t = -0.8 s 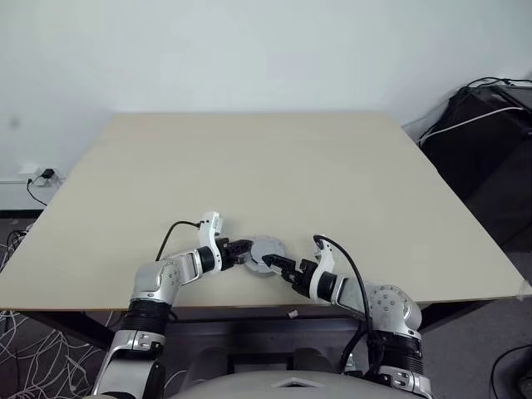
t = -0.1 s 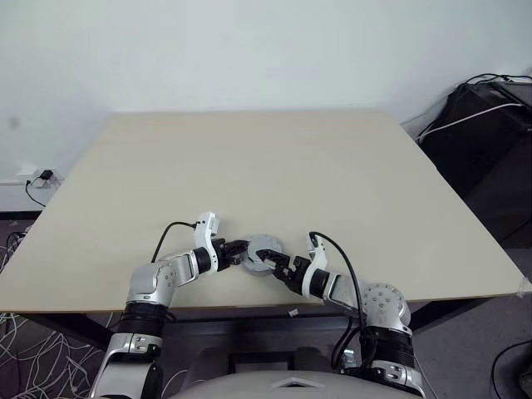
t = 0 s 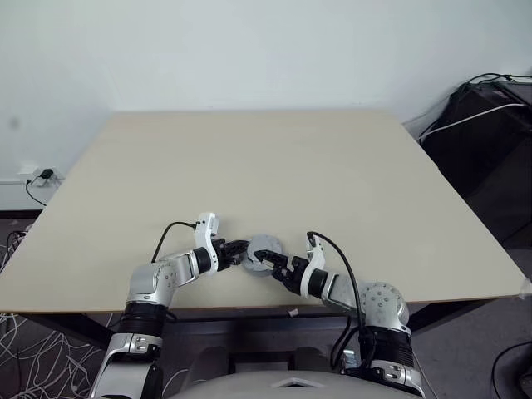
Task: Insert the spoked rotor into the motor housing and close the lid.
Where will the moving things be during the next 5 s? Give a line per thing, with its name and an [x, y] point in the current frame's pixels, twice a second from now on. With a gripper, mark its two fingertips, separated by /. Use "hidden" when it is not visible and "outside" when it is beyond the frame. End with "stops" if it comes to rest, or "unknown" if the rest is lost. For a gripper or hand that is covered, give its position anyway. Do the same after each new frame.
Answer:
round gray motor housing with lid: [262, 255] [262, 252] [262, 251] [266, 248] [271, 239] [265, 231] [253, 237] [241, 244] [242, 242] [239, 240] [219, 231]
left gripper: [249, 243]/[247, 258] [248, 244]/[247, 258] [246, 245]/[245, 259] [239, 238]/[237, 252] [226, 233]/[223, 247] [225, 242]/[222, 257] [230, 240]/[228, 256] [236, 237]/[234, 254] [235, 238]/[233, 255] [230, 236]/[229, 253] [212, 226]/[212, 242]
right gripper: [254, 253]/[258, 263] [261, 250]/[265, 261] [261, 250]/[265, 261] [266, 247]/[270, 258] [273, 236]/[277, 248] [268, 228]/[272, 242] [257, 234]/[263, 249] [247, 240]/[253, 256] [247, 238]/[253, 255] [254, 236]/[263, 253] [264, 239]/[280, 244]

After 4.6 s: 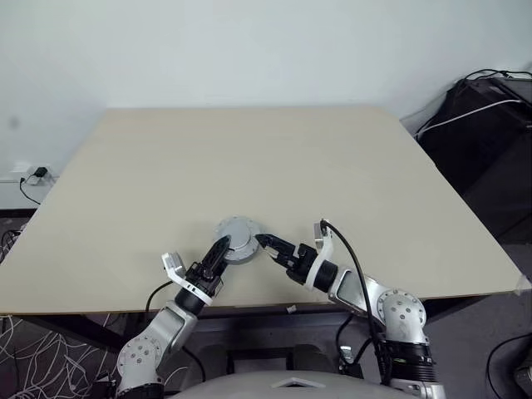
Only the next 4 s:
round gray motor housing with lid: [238, 239] [214, 229] [191, 218] [184, 212] [183, 214] [181, 215] [183, 217] stops
left gripper: [229, 235]/[229, 253] [207, 224]/[207, 240] [185, 212]/[186, 227] [180, 207]/[181, 221] [182, 207]/[181, 221] [184, 208]/[181, 222] [197, 221]/[186, 228] [216, 236]/[194, 232] [231, 249]/[198, 238]
right gripper: [255, 236]/[266, 253] [266, 240]/[284, 242] [277, 243]/[302, 232] [281, 245]/[309, 228] [281, 248]/[308, 230] [281, 251]/[308, 232] [282, 252]/[309, 234] [283, 253]/[311, 236] [284, 255]/[313, 239]

